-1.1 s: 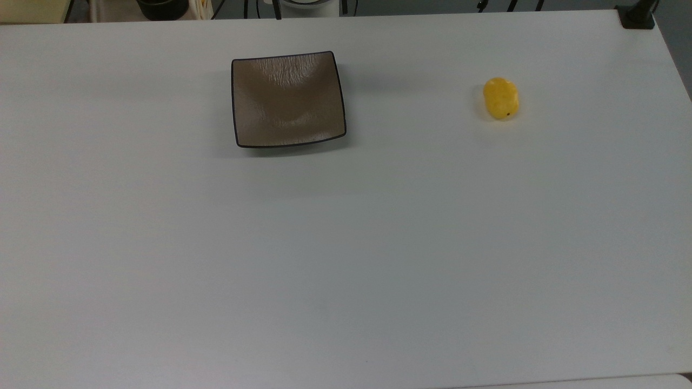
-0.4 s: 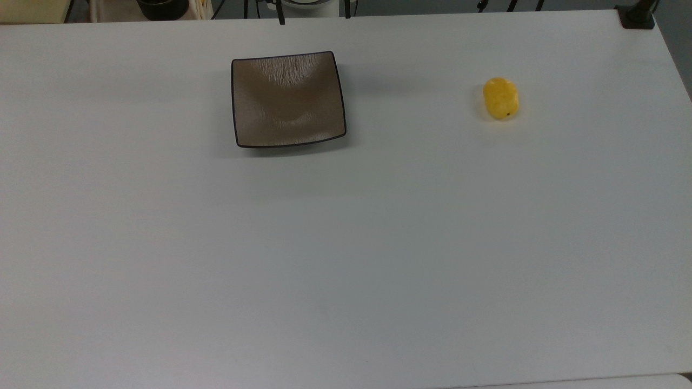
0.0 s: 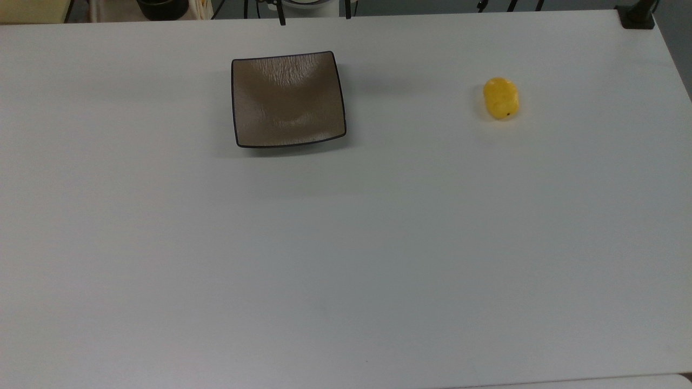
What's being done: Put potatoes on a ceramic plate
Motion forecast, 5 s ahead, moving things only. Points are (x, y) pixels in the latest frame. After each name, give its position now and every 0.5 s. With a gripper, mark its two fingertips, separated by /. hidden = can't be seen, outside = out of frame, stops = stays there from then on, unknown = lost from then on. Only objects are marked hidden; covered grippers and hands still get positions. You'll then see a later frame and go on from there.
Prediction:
yellow potato: (501, 98) (501, 98) (501, 98) (501, 98) (501, 98) (501, 98) (500, 98) (500, 98) (501, 98) (501, 74) (478, 19)
black two-finger gripper: (283, 25)/(348, 18) (295, 27)/(360, 19) (345, 23)/(409, 13) outside (489, 33)/(544, 28) (493, 67)/(542, 64) (478, 93)/(524, 89) (476, 103)/(516, 98) (480, 106)/(516, 98) (478, 85)/(518, 76) (454, 31)/(498, 23)

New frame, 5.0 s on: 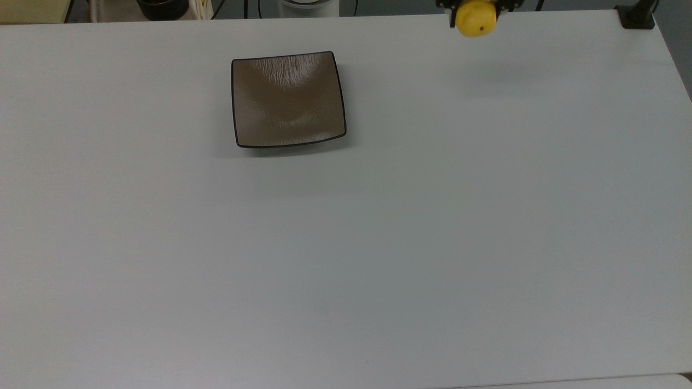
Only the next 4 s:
yellow potato: (476, 14) (431, 1) (355, 5) (285, 23) (286, 55) (291, 88) (297, 99) (293, 103) (293, 103)
black two-finger gripper: (452, 27)/(496, 18) outside (334, 14)/(378, 8) (266, 35)/(308, 32) (269, 63)/(306, 60) (272, 96)/(310, 93) (270, 101)/(319, 99) (262, 57)/(320, 57) outside

